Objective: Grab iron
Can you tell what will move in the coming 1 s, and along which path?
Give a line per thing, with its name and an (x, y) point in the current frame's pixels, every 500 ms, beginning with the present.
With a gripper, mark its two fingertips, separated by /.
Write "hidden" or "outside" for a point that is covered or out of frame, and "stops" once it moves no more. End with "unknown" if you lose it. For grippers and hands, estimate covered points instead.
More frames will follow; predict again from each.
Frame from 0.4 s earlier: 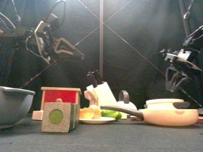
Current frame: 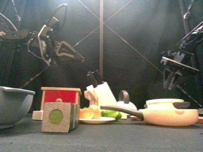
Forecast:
right gripper: (165, 88)/(170, 89) (159, 100)/(163, 101) (159, 104)/(166, 105)

